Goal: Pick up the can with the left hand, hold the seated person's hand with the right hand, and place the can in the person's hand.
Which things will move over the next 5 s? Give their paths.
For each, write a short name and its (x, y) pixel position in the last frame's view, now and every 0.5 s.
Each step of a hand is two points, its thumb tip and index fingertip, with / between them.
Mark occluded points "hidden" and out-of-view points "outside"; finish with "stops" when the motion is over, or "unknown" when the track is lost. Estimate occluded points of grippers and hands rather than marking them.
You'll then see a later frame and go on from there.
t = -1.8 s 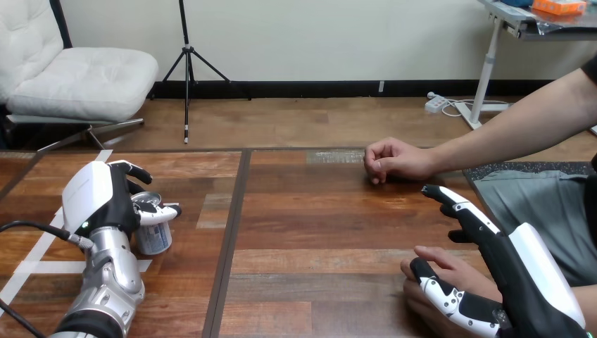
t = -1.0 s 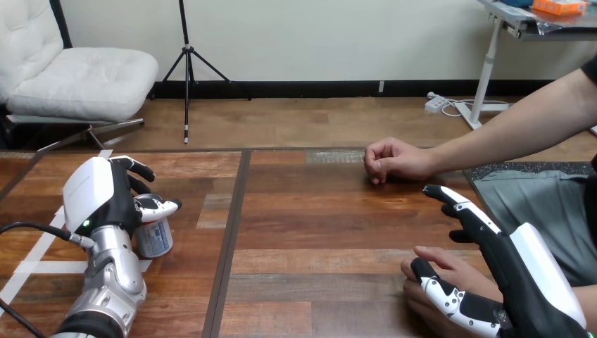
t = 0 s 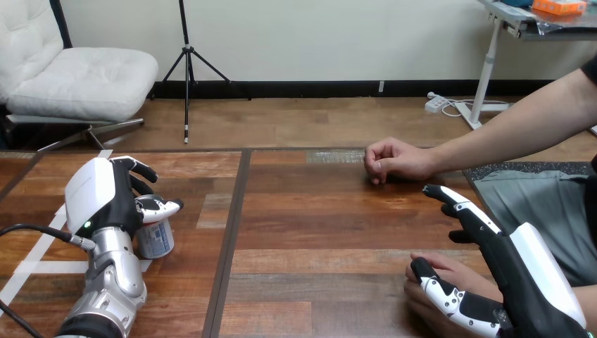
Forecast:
left robot hand: (183, 204)/(157, 179) (183, 206)/(157, 180) (182, 211)/(155, 183) (180, 225)/(148, 187) (178, 239)/(138, 193) (179, 243)/(136, 196) (179, 241)/(140, 194) (181, 232)/(147, 189) (185, 208)/(157, 177) (185, 204)/(159, 179) (185, 206)/(159, 183)

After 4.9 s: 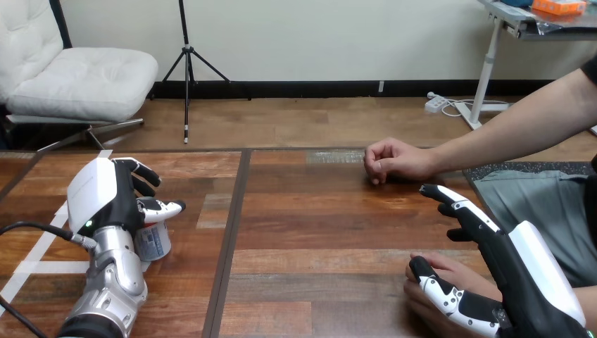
left robot hand: (185, 205)/(160, 183) (185, 209)/(159, 184) (185, 212)/(159, 185) (182, 223)/(151, 189) (179, 230)/(147, 193) (178, 231)/(148, 197) (179, 227)/(150, 195) (180, 220)/(153, 193) stops

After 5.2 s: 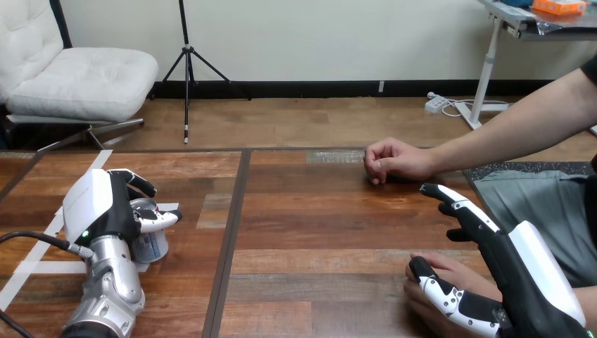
left robot hand: (182, 216)/(155, 194) (182, 216)/(156, 194) (182, 215)/(156, 194) (184, 214)/(157, 193) (186, 209)/(160, 188) (192, 199)/(166, 176) (197, 190)/(171, 167) (198, 190)/(172, 166) (192, 204)/(164, 175) (188, 205)/(147, 168) (173, 193)/(112, 154)
right robot hand: (413, 260)/(419, 189) (413, 260)/(419, 188) (413, 259)/(419, 188) (413, 257)/(419, 186) (412, 256)/(419, 184) (412, 256)/(419, 184) (412, 255)/(418, 183) (408, 257)/(417, 181) (404, 263)/(416, 182) (400, 267)/(415, 183) (400, 268)/(415, 183)

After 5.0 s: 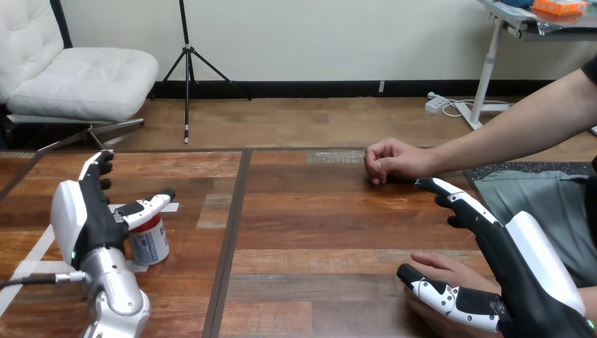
left robot hand: (173, 193)/(112, 154) (178, 198)/(118, 162) (179, 208)/(120, 172) (179, 215)/(121, 180) (181, 222)/(127, 188) (184, 227)/(134, 194) (186, 229)/(138, 196) (184, 233)/(137, 200) (184, 234)/(134, 202) (181, 234)/(131, 204) (176, 231)/(129, 206)

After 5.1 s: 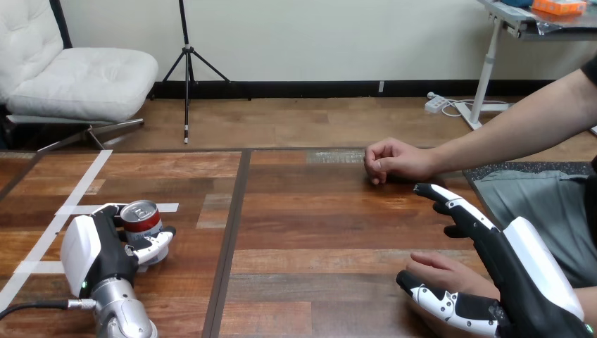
red and white can: (145, 232) (145, 233) (143, 234) (143, 236) (143, 236) (144, 233) (145, 232) (147, 229) (151, 226) (162, 218) (177, 209)
left robot hand: (174, 231)/(129, 206) (173, 231)/(128, 207) (173, 231)/(127, 208) (175, 231)/(127, 209) (176, 230)/(127, 208) (176, 226)/(129, 205) (178, 225)/(130, 204) (181, 223)/(133, 201) (185, 220)/(139, 198) (197, 213)/(152, 189) (211, 205)/(167, 179)

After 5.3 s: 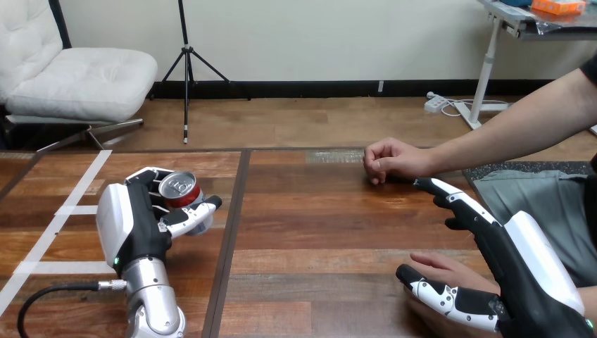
red and white can: (186, 204) (192, 209) (195, 215) (201, 215) (205, 212) (209, 210) (212, 208) (212, 208) stops
left robot hand: (220, 200)/(176, 174) (227, 205)/(183, 178) (229, 213)/(186, 185) (235, 214)/(192, 185) (239, 211)/(196, 182) (244, 208)/(200, 179) (246, 206)/(202, 177) (247, 206)/(203, 177) (248, 206)/(204, 177) (250, 206)/(207, 176) (250, 204)/(208, 174)
right robot hand: (398, 269)/(414, 183) (399, 271)/(415, 181) (407, 289)/(420, 193) (444, 330)/(443, 226) (461, 333)/(459, 232) (478, 336)/(474, 237) (491, 337)/(486, 245) (496, 337)/(493, 255) (500, 337)/(494, 265) (502, 337)/(492, 273) (502, 337)/(491, 275)

